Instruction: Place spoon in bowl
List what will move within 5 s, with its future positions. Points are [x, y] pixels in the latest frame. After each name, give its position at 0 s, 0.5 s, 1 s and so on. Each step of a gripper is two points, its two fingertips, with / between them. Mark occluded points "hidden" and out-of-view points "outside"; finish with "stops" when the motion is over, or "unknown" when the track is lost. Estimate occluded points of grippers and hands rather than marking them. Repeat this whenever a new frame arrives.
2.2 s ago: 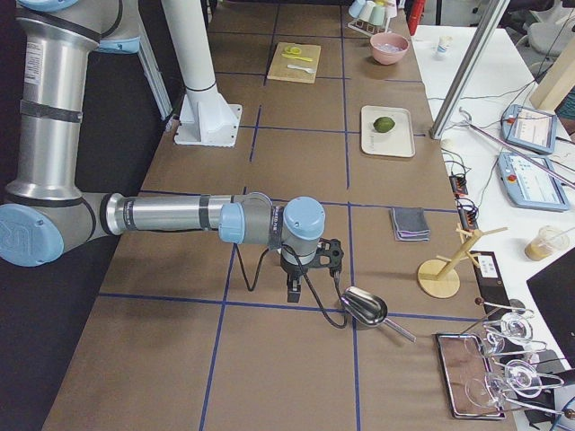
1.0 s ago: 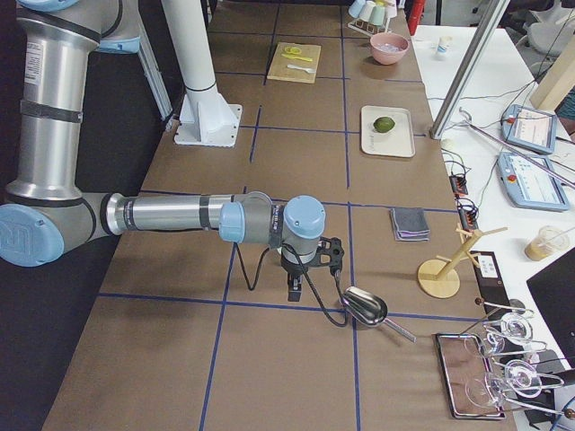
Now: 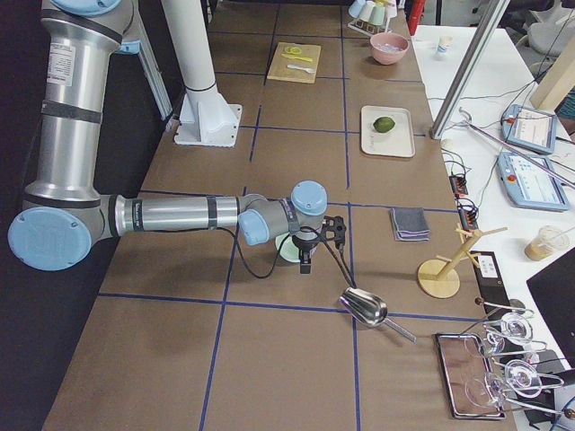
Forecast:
light green bowl: [296, 247] [296, 247] [296, 247] [301, 225] [313, 178] [310, 138] [308, 124] stops
robot's left gripper: outside outside outside outside outside outside/[317, 0] outside/[317, 3] outside/[317, 3] [321, 2]/[318, 7] [320, 28]/[315, 33] [313, 51]/[306, 59]
robot's right gripper: [303, 244]/[304, 270] [303, 246]/[302, 269] [299, 248]/[298, 267] [298, 252]/[298, 254] [309, 198]/[309, 199] [305, 143]/[304, 144] [304, 130]/[303, 131] [303, 132]/[303, 133] [304, 126]/[301, 133] [308, 123]/[300, 141] [316, 165]/[308, 187]

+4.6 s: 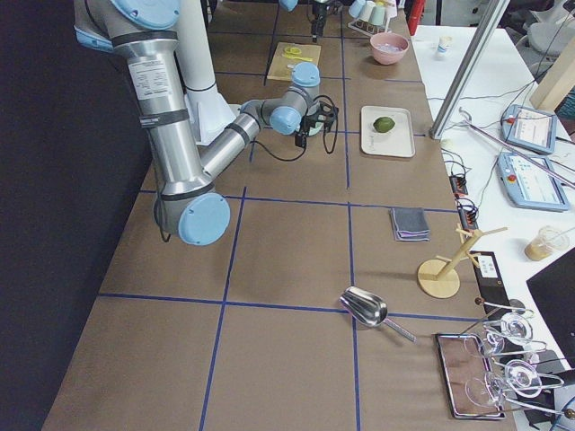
white spoon: [301, 68] [301, 68] [301, 68] [301, 68] [301, 68] [301, 75] [300, 87] [300, 100] [299, 109] [299, 113] [299, 117]
robot's left gripper: [318, 37]/[313, 43] [311, 54]/[304, 62] [306, 61]/[299, 68] [304, 64]/[299, 70] [302, 67]/[298, 70] [300, 67]/[299, 69] [305, 74]/[303, 75] [298, 97]/[297, 98] [299, 110]/[298, 111] [302, 113]/[301, 114] [310, 104]/[308, 110]
robot's right gripper: [313, 130]/[304, 149] [312, 179]/[305, 203] [304, 200]/[299, 225] stops

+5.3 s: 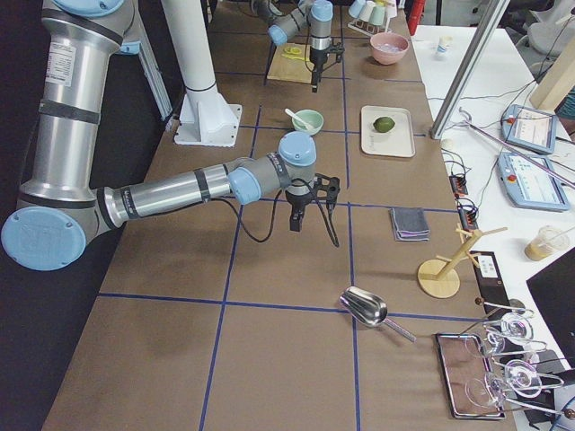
robot's left gripper: [317, 82]/[314, 92] [323, 45]/[317, 55] [327, 5]/[322, 13] outside outside outside outside outside outside outside outside
robot's right gripper: [304, 202]/[298, 228] [303, 216]/[299, 243] [296, 233]/[295, 262] [289, 244]/[289, 274] [286, 249]/[286, 280] stops

